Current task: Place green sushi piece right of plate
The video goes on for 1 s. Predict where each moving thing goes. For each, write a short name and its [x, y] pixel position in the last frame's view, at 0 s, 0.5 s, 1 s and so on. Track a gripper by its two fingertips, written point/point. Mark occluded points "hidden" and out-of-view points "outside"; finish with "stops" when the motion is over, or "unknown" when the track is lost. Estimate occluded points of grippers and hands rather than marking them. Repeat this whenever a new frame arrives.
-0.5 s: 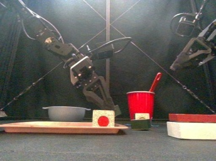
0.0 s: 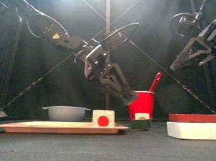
green sushi piece: [129, 97] [140, 103] [147, 118]
robot's left gripper: [120, 90]/[121, 84] [132, 92]/[135, 87] [132, 98]/[135, 93]

